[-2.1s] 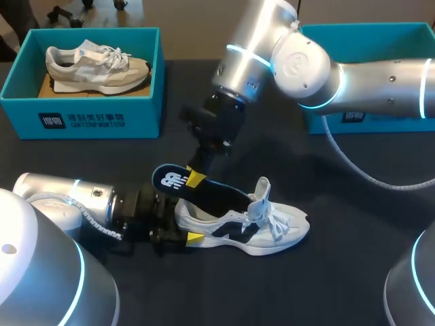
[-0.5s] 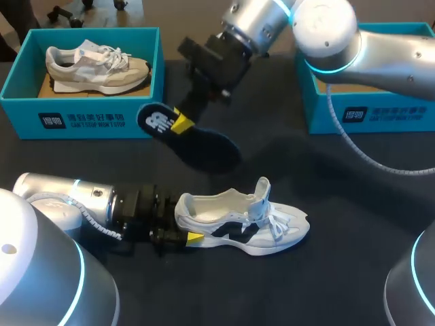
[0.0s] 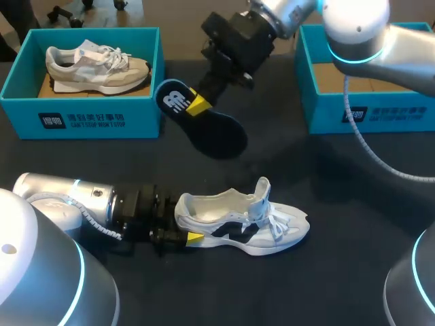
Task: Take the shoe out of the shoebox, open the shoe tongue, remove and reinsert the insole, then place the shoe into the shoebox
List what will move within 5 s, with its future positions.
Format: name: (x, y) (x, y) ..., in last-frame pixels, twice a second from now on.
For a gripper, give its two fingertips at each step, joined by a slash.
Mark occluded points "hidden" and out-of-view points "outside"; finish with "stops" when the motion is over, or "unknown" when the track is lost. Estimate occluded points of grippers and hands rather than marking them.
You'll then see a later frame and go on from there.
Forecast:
black and blue insole: (202, 121) (205, 122) (222, 105) (237, 107) (243, 106) (253, 108) (264, 114) (280, 113) (295, 112) (299, 115) (300, 116)
robot's right gripper: (188, 113)/(187, 112) (192, 114)/(192, 114) (209, 94)/(209, 93) (225, 93)/(225, 92) (229, 86)/(229, 86) (245, 90)/(244, 89) (253, 96)/(253, 96) (273, 86)/(272, 86) (293, 88)/(293, 87) (297, 92)/(296, 91) (297, 93)/(297, 92)

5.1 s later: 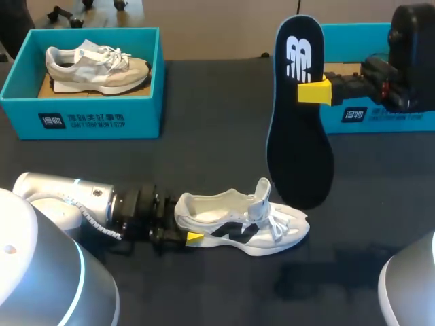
robot's left gripper: (204, 209)/(202, 236) (201, 206)/(196, 237) (188, 201)/(182, 232) (172, 198)/(164, 230) (168, 195)/(160, 226) (173, 194)/(166, 226) (179, 194)/(173, 226) (191, 183)/(184, 216) (214, 174)/(208, 207) (229, 179)/(226, 207) (232, 194)/(231, 208)

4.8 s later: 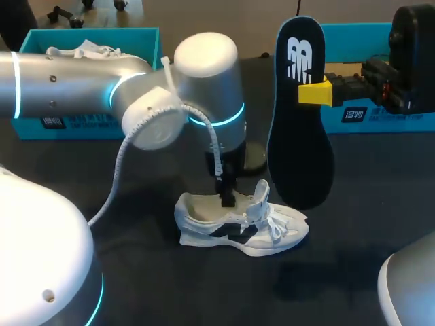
white sneaker with black logo: (240, 224) (241, 222) (240, 218) (224, 219) (211, 220) (203, 225) (200, 234) (208, 237) (216, 238) (221, 237) (223, 238)
robot's left gripper: (232, 188)/(231, 208) (232, 201)/(232, 203) (231, 200)/(231, 202) (222, 197)/(221, 198) (209, 197)/(207, 198) (202, 196)/(200, 197) (210, 211)/(207, 211) (217, 218)/(215, 218) (224, 219)/(222, 219) (229, 219)/(227, 219) (235, 220)/(233, 220)

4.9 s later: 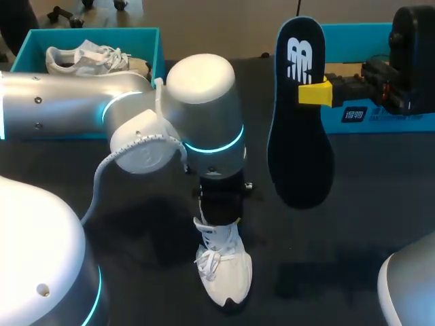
black and blue insole: (300, 117) (300, 117) (300, 117) (300, 117) (300, 117) (300, 117) (302, 119) (291, 98) (283, 91) (274, 84) (266, 82)
robot's left gripper: (234, 221)/(232, 221) (256, 214)/(233, 215) (261, 185)/(225, 197) (242, 155)/(211, 174) (222, 123)/(202, 149) (206, 108)/(194, 137) (202, 101)/(191, 130) (188, 93)/(185, 122) (187, 83)/(186, 114) stops
robot's right gripper: (298, 95)/(298, 94) (298, 95)/(298, 94) (298, 95)/(298, 94) (298, 95)/(298, 94) (298, 95)/(298, 94) (298, 95)/(298, 94) (299, 95)/(299, 95) (288, 71)/(288, 71) (271, 53)/(271, 53) (268, 45)/(267, 46) (259, 53)/(259, 54)

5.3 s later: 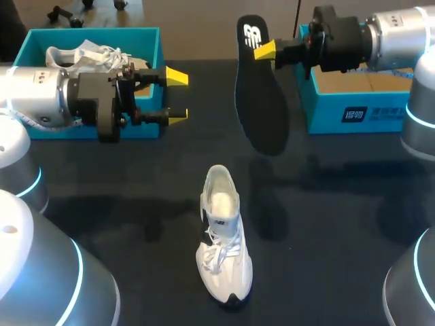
black and blue insole: (260, 87) (258, 89) (253, 91) (248, 93) (243, 94) (243, 94) (244, 92) (242, 92) (234, 94) (225, 97) (214, 102)
robot's left gripper: (187, 82)/(187, 113) (193, 83)/(192, 114) (204, 72)/(205, 103) (218, 75)/(218, 100) (228, 79)/(228, 96) (238, 81)/(237, 93) (244, 88)/(243, 90) (244, 88)/(244, 90) (244, 88)/(244, 90) (228, 91)/(228, 93) (200, 98)/(200, 101)
robot's right gripper: (254, 57)/(254, 57) (253, 58)/(253, 59) (247, 62)/(247, 63) (244, 63)/(244, 64) (244, 63)/(244, 64) (244, 63)/(244, 64) (244, 63)/(244, 64) (244, 64)/(244, 65) (243, 59)/(243, 73) (253, 56)/(251, 90) (258, 63)/(256, 95)

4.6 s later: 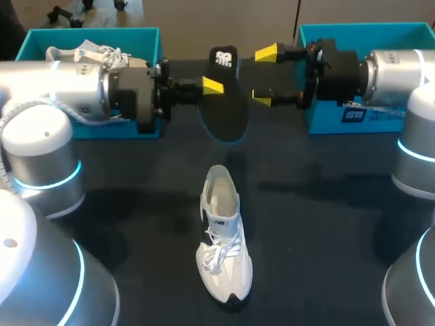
black and blue insole: (224, 97) (211, 104) (199, 110) (202, 96) (195, 86) (199, 90) (203, 100) (205, 109) (207, 115) stops
robot's left gripper: (221, 91)/(221, 93) (198, 101)/(198, 104) (199, 106)/(198, 109) (200, 98)/(200, 101) (192, 90)/(192, 92) (197, 91)/(196, 91) (200, 94)/(199, 94) (203, 100)/(203, 99) (205, 104)/(204, 103) stops
robot's right gripper: (255, 59)/(253, 93) (258, 63)/(256, 95) (258, 63)/(257, 95) (259, 63)/(257, 95) (259, 63)/(257, 95) (259, 63)/(257, 96) (259, 63)/(257, 96) (259, 63)/(257, 96) (259, 63)/(257, 96) (255, 63)/(259, 95) (249, 52)/(264, 84)

